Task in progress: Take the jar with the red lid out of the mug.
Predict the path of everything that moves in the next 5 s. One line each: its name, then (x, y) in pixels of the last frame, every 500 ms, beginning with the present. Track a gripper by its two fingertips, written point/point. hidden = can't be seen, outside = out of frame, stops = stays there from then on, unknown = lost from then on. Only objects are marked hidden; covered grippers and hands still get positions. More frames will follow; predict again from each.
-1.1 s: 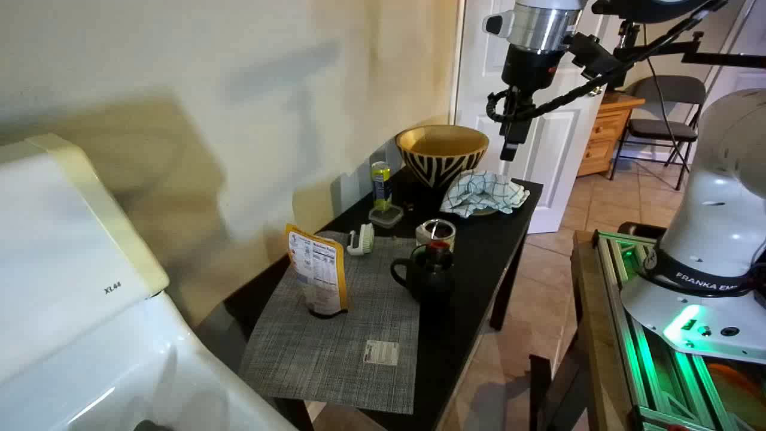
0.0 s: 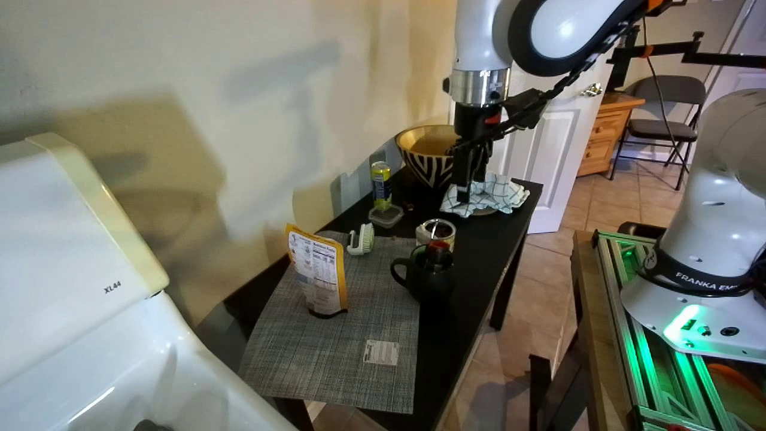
gray woven placemat: (341, 321) (341, 321) (341, 321) (339, 321) (329, 320) stops
gripper: (478, 182)/(464, 202) (473, 193)/(454, 210) (456, 218)/(424, 227) (452, 247)/(418, 257) (440, 256)/(420, 262) (440, 256)/(420, 262) (437, 252)/(417, 258) (434, 237)/(414, 243) (448, 232)/(418, 242) (440, 235)/(405, 246) (432, 250)/(411, 258)

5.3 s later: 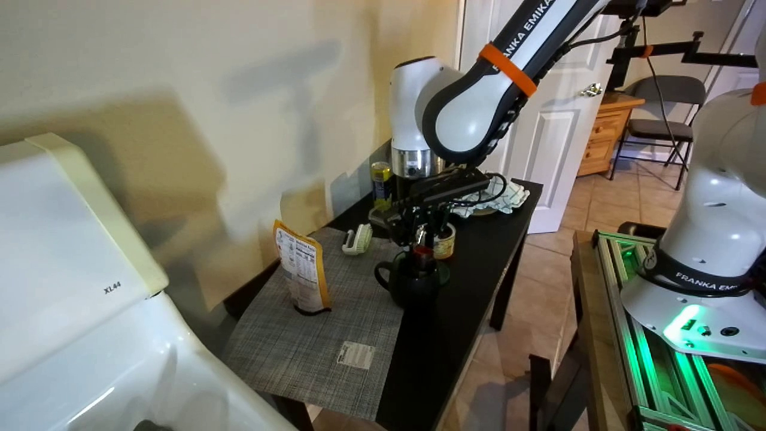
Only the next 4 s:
small jar with red lid: (419, 275) (419, 272) (427, 244) (429, 168) (446, 147) (431, 168) (419, 196) (418, 210) (419, 212)
gripper: (428, 251)/(411, 258) (427, 250)/(410, 257) (437, 219)/(420, 226) (446, 143)/(427, 144) (471, 120)/(453, 118) (444, 151)/(428, 151) (427, 182)/(411, 183) (430, 194)/(415, 195) (434, 180)/(403, 183)

